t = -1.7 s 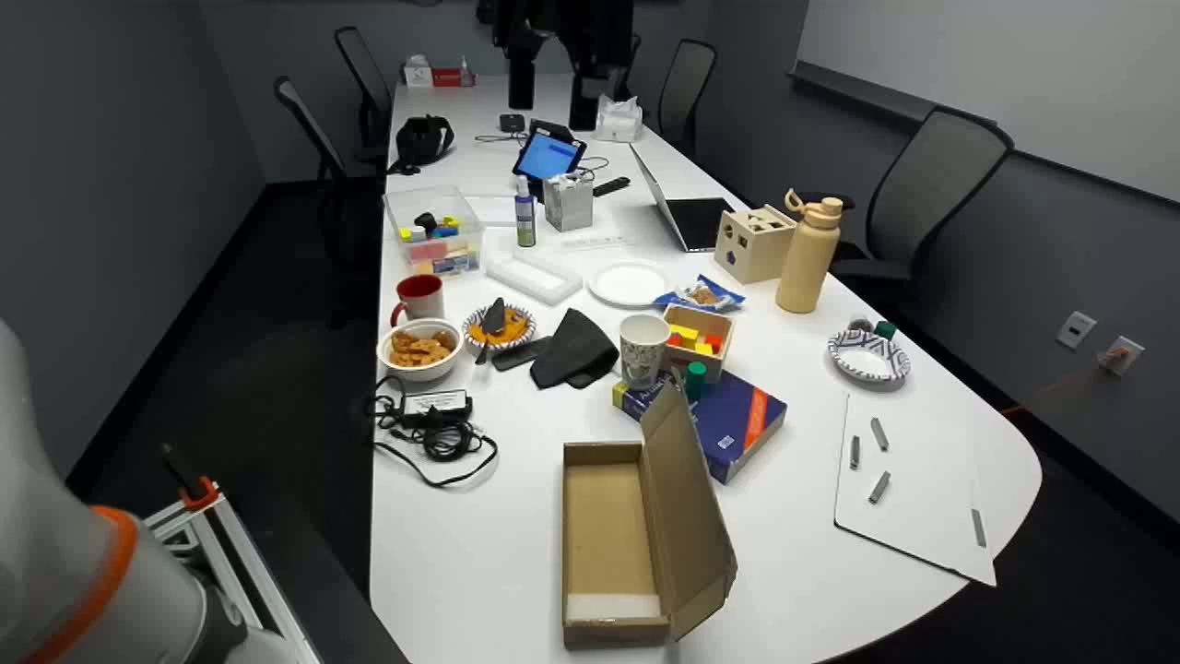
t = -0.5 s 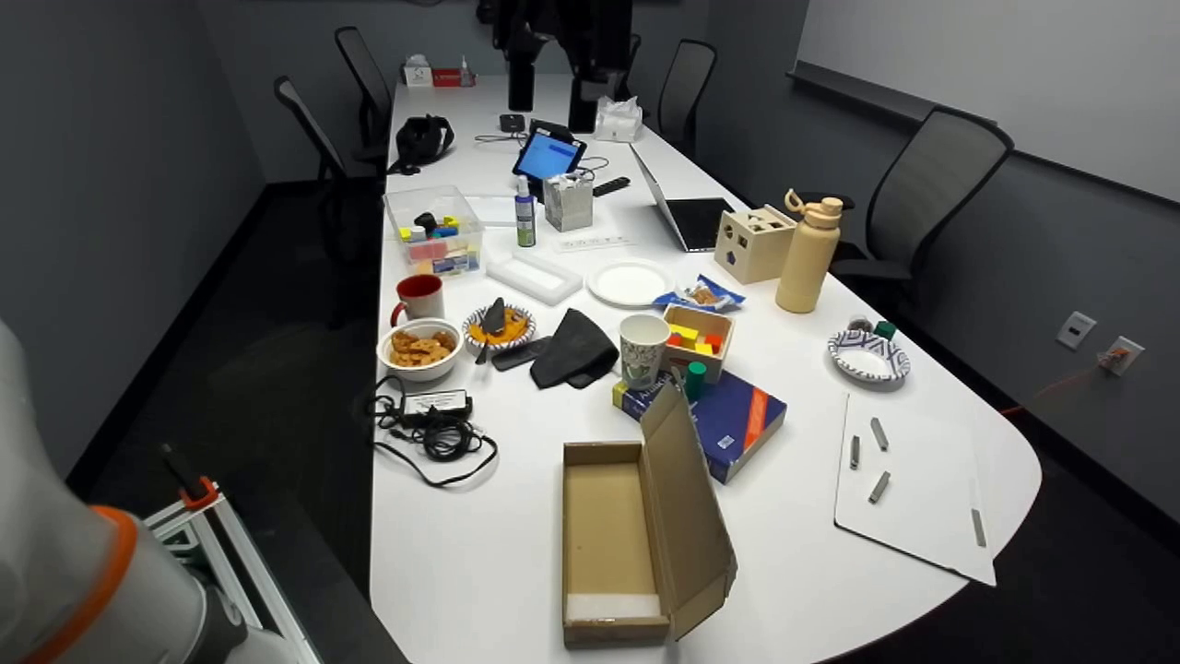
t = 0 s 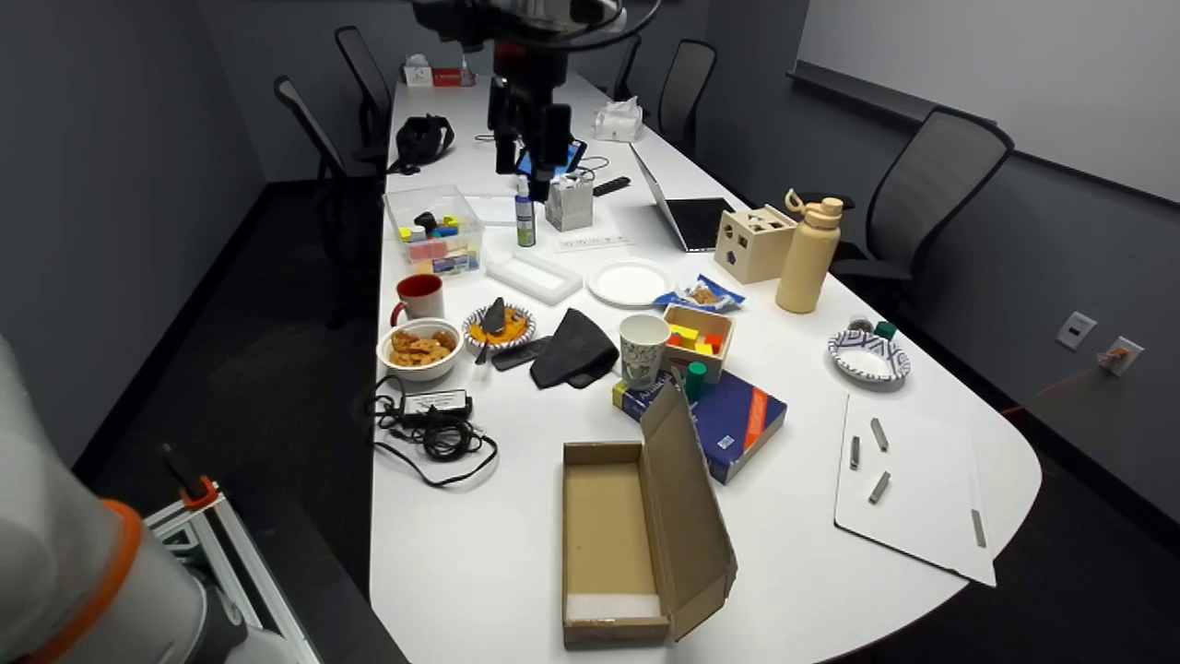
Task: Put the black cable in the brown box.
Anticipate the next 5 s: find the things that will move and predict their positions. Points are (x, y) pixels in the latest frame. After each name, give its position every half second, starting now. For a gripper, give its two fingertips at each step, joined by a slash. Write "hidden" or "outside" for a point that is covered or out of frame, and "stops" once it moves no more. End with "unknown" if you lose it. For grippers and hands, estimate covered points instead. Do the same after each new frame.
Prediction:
gripper: (539, 202)/(508, 178) (473, 257)/(460, 230) (449, 306)/(451, 276) (448, 313)/(452, 283) (447, 316)/(451, 286) (431, 343)/(434, 313) (424, 392)/(429, 358) (445, 414)/(448, 379) (458, 405)/(458, 372) (444, 414)/(443, 383) (433, 421)/(433, 390)

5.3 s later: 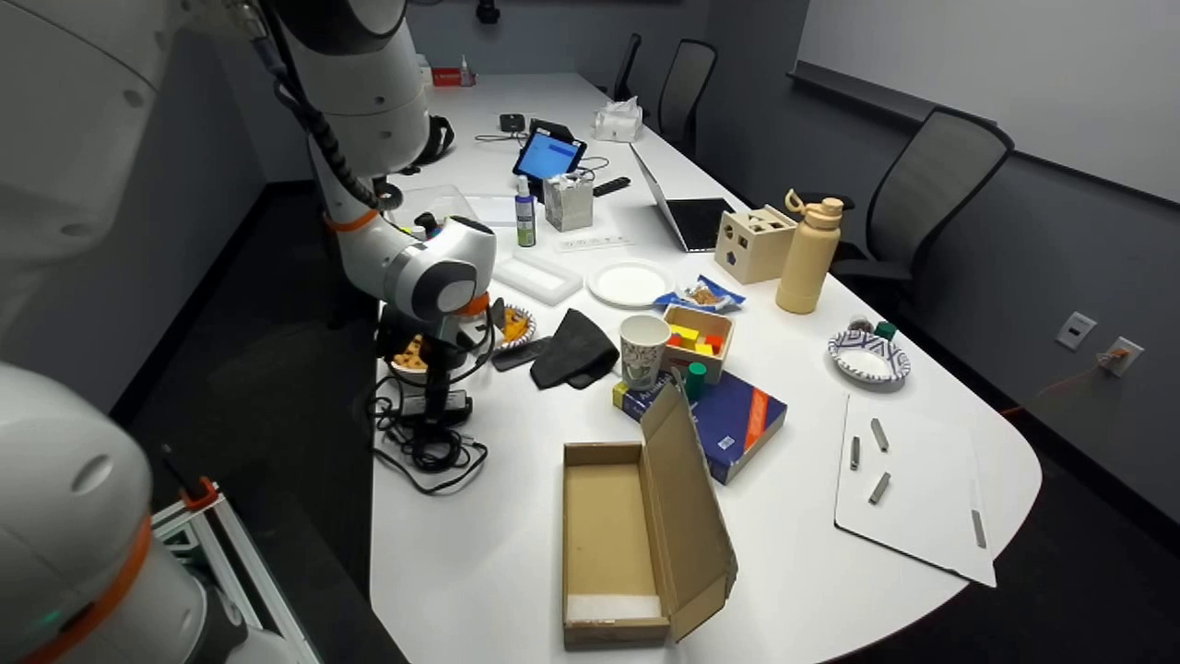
black cable with power adapter: (430, 433) (433, 429) (433, 428) (420, 429) (403, 432) (390, 439) (431, 411) (473, 380) (472, 384) (465, 377) (466, 391)
gripper: (430, 429)/(430, 399) (434, 426)/(435, 406) (435, 422)/(436, 406) (427, 424)/(429, 408) (406, 401)/(416, 386) (385, 413)/(411, 398) (432, 373)/(466, 358) (457, 346)/(505, 331) (442, 349)/(512, 330) (444, 346)/(515, 324) (449, 354)/(519, 333)

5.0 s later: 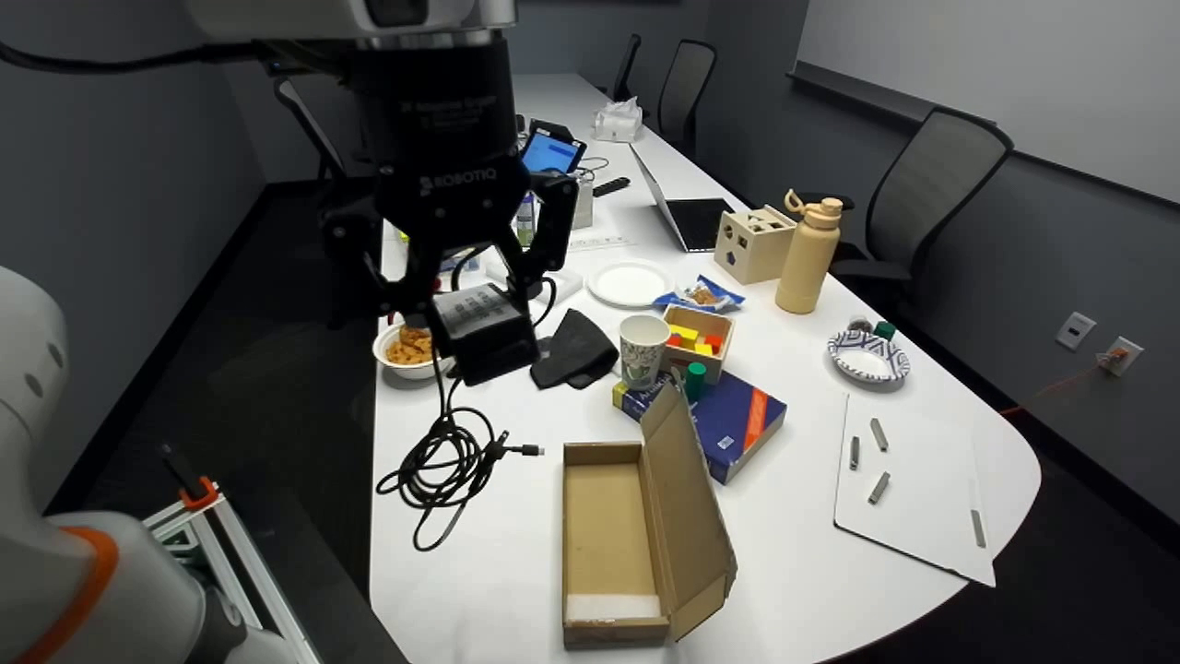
black cable with power adapter: (466, 391) (530, 389) (573, 423) (602, 447) (611, 465) (605, 487) (599, 510) (594, 523) stops
gripper: (449, 354)/(519, 333) (516, 366)/(581, 345) (568, 397)/(624, 380) (588, 437)/(639, 424) (623, 449)/(676, 436) (634, 469)/(685, 454) (622, 496)/(670, 484) (600, 522)/(645, 513) (604, 555)/(648, 550) (621, 539)/(661, 537) (604, 495)/(649, 495)

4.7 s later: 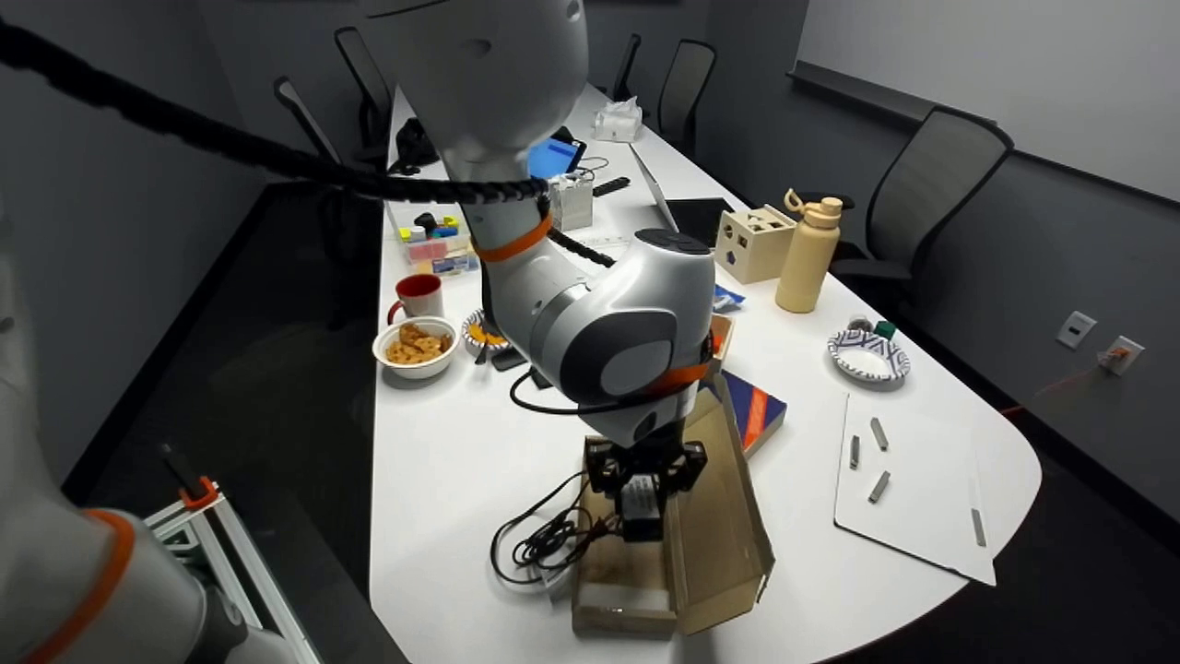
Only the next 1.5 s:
gripper: (619, 510)/(657, 509) (598, 493)/(660, 492) (608, 486)/(676, 483) (600, 472)/(669, 465)

